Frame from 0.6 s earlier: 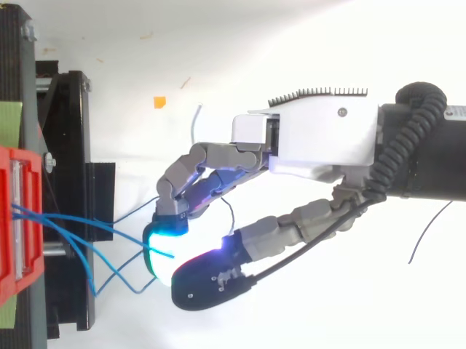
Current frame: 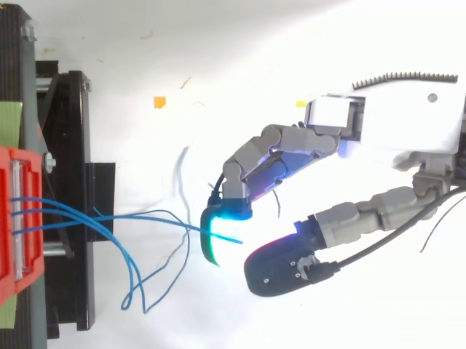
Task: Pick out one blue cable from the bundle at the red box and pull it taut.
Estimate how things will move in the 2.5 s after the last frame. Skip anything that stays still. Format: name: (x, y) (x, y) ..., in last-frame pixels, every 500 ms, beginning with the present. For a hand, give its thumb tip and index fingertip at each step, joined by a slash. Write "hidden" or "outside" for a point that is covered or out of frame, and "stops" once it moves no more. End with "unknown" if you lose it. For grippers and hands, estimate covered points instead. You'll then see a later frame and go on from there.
robot hand: (248, 276)/(216, 263) (243, 282)/(210, 268) (239, 287)/(203, 273) (234, 292)/(197, 278) stops

